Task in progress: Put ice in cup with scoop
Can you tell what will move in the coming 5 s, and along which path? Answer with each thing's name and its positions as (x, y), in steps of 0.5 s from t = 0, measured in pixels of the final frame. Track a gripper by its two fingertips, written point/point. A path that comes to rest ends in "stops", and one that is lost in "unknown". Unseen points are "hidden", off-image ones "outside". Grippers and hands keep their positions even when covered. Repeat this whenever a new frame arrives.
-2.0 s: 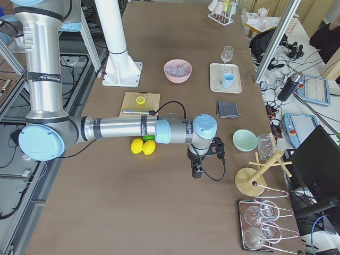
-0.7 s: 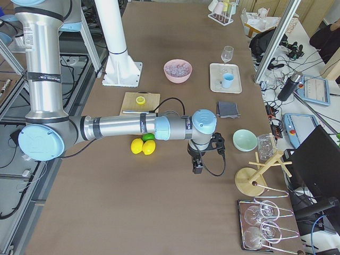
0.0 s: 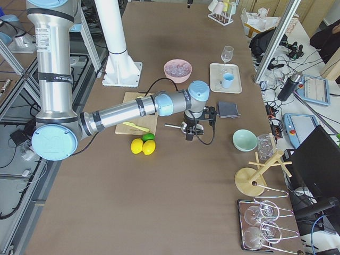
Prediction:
metal scoop: (189, 128) (189, 128) (189, 128) (189, 128) (189, 128) (189, 126) (190, 115) (192, 105) (190, 94) (183, 84) (177, 73)
robot's left gripper: (190, 6)/(187, 10) (192, 18)/(187, 20) (191, 32)/(184, 33) (188, 43)/(179, 43) (185, 50)/(175, 50) (181, 61)/(170, 62) (181, 65)/(171, 65) (187, 65)/(176, 65) stops
robot's right gripper: (187, 124)/(187, 139) (179, 116)/(177, 130) (178, 115)/(176, 128) (177, 119)/(176, 131) (176, 121)/(174, 133) (175, 124)/(174, 131) (172, 123)/(171, 126) (175, 112)/(176, 115) (180, 102)/(182, 104) (182, 94)/(185, 95) (172, 86)/(176, 86)

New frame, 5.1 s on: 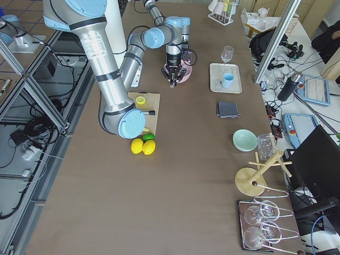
metal scoop: (176, 71) (178, 69) (181, 67) (181, 67) (180, 68) (180, 67) (179, 66) (178, 65) (179, 64) stops
robot's right gripper: (172, 85)/(175, 86) (179, 83)/(182, 83) (180, 76)/(184, 76) (180, 77)/(183, 78) (179, 78)/(182, 78) (178, 77)/(181, 77) (177, 76)/(180, 77) (175, 75)/(178, 76) (176, 76)/(179, 76) (178, 75)/(181, 76) (179, 76)/(182, 76)

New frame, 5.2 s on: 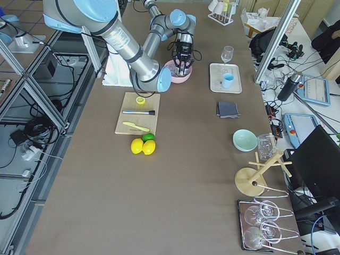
metal scoop: (182, 64) (181, 64) (179, 64) (178, 65) (178, 67) stops
robot's right gripper: (179, 75)/(182, 75) (177, 75)/(181, 75) (176, 75)/(179, 76) (176, 78)/(179, 78) (174, 82)/(177, 82) (173, 84)/(176, 84) (174, 83)/(177, 84) stops

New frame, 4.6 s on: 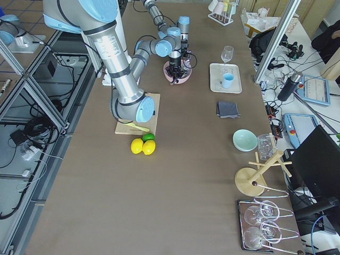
metal scoop: (180, 71) (180, 68) (181, 66) (185, 64) (191, 61) (198, 60) (209, 68) (216, 74) (218, 74) (219, 74) (217, 71)
robot's left gripper: (186, 65)/(175, 64) (186, 65)/(175, 64) (186, 65)/(175, 64) (186, 65)/(175, 65) (186, 65)/(175, 64) (186, 64)/(175, 63) (187, 62)/(176, 62) (187, 57)/(176, 57) (189, 55)/(178, 56) stops
robot's right gripper: (174, 82)/(177, 82) (175, 81)/(177, 81) (175, 79)/(177, 79) (173, 76)/(175, 77) (181, 72)/(183, 74) (189, 72)/(191, 74) (196, 78)/(198, 80) (203, 79)/(205, 81) (208, 78)/(210, 79) (208, 73)/(210, 75) (205, 69)/(207, 71)

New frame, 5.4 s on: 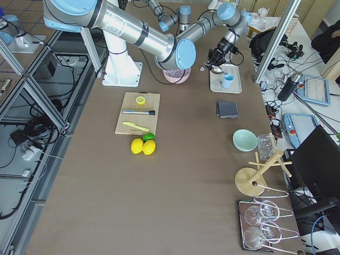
metal scoop: (216, 69) (218, 70) (220, 71) (219, 83) (212, 103) (206, 115) (201, 124) (197, 132) stops
robot's left gripper: (189, 54)/(178, 55) (189, 55)/(178, 55) (190, 53)/(180, 54) (195, 40)/(185, 42) (198, 25)/(190, 28) (196, 10)/(191, 14) outside/(188, 3) outside/(186, 1) stops
robot's right gripper: (206, 68)/(208, 70) (208, 66)/(210, 68) (210, 69)/(212, 71) (207, 82)/(209, 83) (195, 105)/(196, 107) (187, 121)/(187, 123) (182, 132)/(182, 134) (181, 133)/(180, 136) (184, 128)/(184, 137) (195, 116)/(194, 129) (198, 129)/(202, 145)

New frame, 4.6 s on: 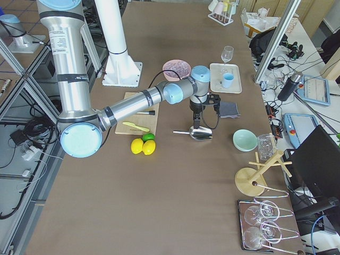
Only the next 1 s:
robot's right gripper: (196, 116)/(196, 129) (197, 133)/(202, 149) (185, 159)/(189, 179)

